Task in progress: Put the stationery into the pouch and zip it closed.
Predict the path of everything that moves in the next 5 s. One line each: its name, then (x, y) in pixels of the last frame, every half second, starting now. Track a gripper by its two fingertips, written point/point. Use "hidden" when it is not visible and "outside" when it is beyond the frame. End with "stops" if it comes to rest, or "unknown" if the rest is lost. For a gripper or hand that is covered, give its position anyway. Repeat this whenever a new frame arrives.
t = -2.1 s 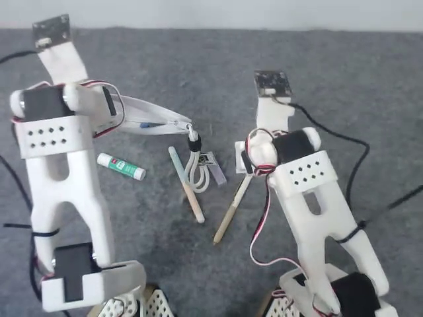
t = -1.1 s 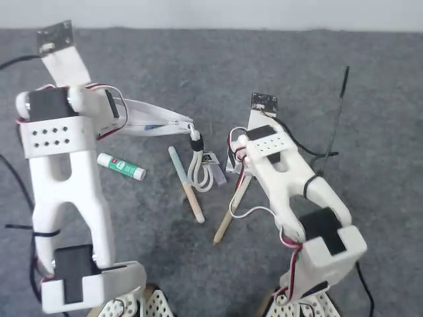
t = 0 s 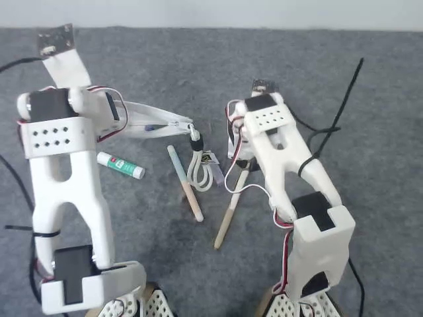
beige and tan pen: (233, 205) (244, 206) (235, 195) (228, 182) (221, 168) (203, 141) (186, 105) (168, 95) (153, 103) (144, 120) (139, 126)
right gripper: (244, 168)/(251, 170) (248, 168)/(255, 169) (239, 157)/(247, 158) (236, 138)/(244, 137) (232, 119)/(241, 116) (213, 88)/(222, 85) (193, 63)/(201, 59) (169, 49)/(176, 45) (150, 60)/(157, 56) (152, 97)/(158, 94) (155, 109)/(161, 105)

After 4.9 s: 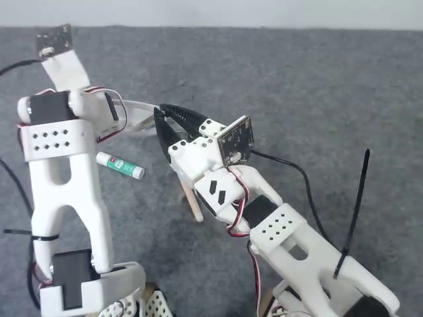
white mesh zipper pouch: (135, 120) (136, 120) (136, 120) (137, 120) (131, 119) (107, 121) (101, 122) stops
beige and tan pen: (139, 126) (138, 127) (136, 128) (135, 129) (129, 127) (106, 127) (100, 127) stops
left gripper: (104, 125)/(106, 121) (104, 125)/(106, 121) (104, 125)/(106, 121) (104, 125)/(106, 121) (98, 124)/(100, 120) (74, 127)/(77, 123) (69, 128)/(71, 124) stops
right gripper: (155, 108)/(161, 104) (154, 112)/(162, 106) (152, 117)/(163, 108) (161, 130)/(174, 119) (194, 137)/(208, 130) (201, 144)/(217, 137) (203, 155)/(219, 148) (204, 160)/(220, 153) (203, 162)/(220, 156) (208, 166)/(219, 161) (210, 167)/(220, 162)

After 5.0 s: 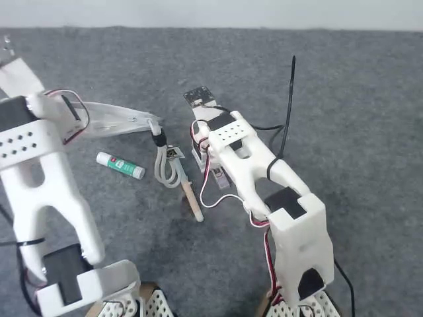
purple eraser: (218, 173) (216, 184) (210, 200) hidden (145, 134) (126, 103) (116, 102) (110, 109) (113, 115) (119, 120) hidden
right gripper: (210, 167)/(220, 162) (206, 177)/(217, 171) (198, 193)/(209, 186) (180, 188)/(192, 179) (142, 146)/(156, 138) (114, 103)/(130, 94) (103, 100)/(118, 90) (97, 107)/(110, 96) (103, 113)/(117, 99) (112, 119)/(128, 102) (112, 127)/(127, 111)

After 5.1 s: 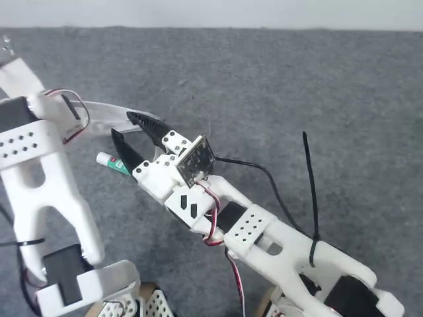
white mesh zipper pouch: (100, 120) (58, 131) (29, 143) (28, 145) (28, 145) (28, 145) (28, 145) (35, 139) (72, 128) (95, 122) (95, 122)
green and white glue stick: (121, 166) (121, 166) (121, 166) (121, 166) (120, 162) (120, 161) (136, 162) (174, 153) (212, 160) (231, 181) (235, 191)
left gripper: (69, 128)/(71, 124) (28, 137)/(30, 133) outside outside outside outside outside (8, 141)/(11, 137) (40, 130)/(42, 126) (63, 122)/(65, 118) (62, 122)/(65, 118)
right gripper: (112, 129)/(127, 112) (126, 150)/(141, 137) (130, 162)/(146, 149) (126, 172)/(139, 158) (124, 172)/(134, 161) (124, 171)/(132, 161) (139, 172)/(148, 162) (175, 163)/(185, 153) (212, 172)/(223, 164) (225, 185)/(236, 178) (224, 187)/(234, 180)

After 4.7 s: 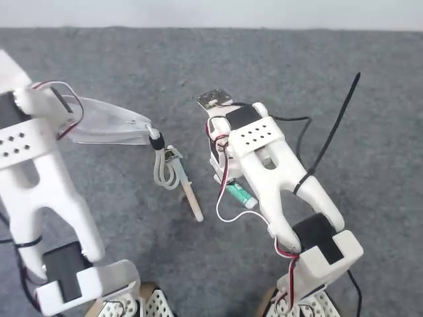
white mesh zipper pouch: (96, 122) (93, 123) (90, 124) stops
green and white glue stick: (236, 190) (234, 192) (232, 193) (227, 196) (221, 200) hidden hidden (166, 119) (150, 114) (123, 107) (104, 109)
left gripper: (64, 122)/(67, 118) (61, 123)/(63, 119) (57, 124)/(60, 120) stops
right gripper: (225, 187)/(235, 180) (223, 188)/(233, 180) (221, 189)/(231, 181) (215, 191)/(226, 184) (209, 193)/(220, 185) (203, 182)/(218, 173) (180, 157)/(201, 145) (156, 132)/(184, 117) (132, 116)/(160, 101) (106, 106)/(131, 92) (90, 107)/(110, 94)

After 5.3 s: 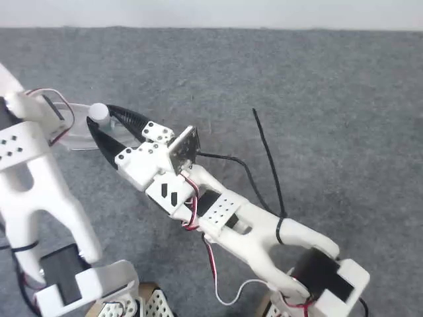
white mesh zipper pouch: (89, 127) (89, 127) (86, 128) (84, 128) (70, 133) stops
blue and peach pen: hidden hidden hidden (186, 184) (186, 184) (186, 184) (186, 184) (186, 184) (187, 184) (189, 184) (194, 179)
left gripper: (56, 127)/(58, 123) (56, 127)/(58, 123) (53, 128)/(56, 124) (51, 130)/(53, 126) (37, 134)/(40, 130) stops
right gripper: (87, 118)/(106, 105) (91, 117)/(110, 99) (110, 125)/(134, 111) (130, 134)/(157, 122) (150, 155)/(179, 138) (158, 163)/(183, 150) (165, 168)/(185, 157) (169, 169)/(185, 161) (172, 168)/(184, 162) (177, 166)/(185, 162) (182, 160)/(190, 157)

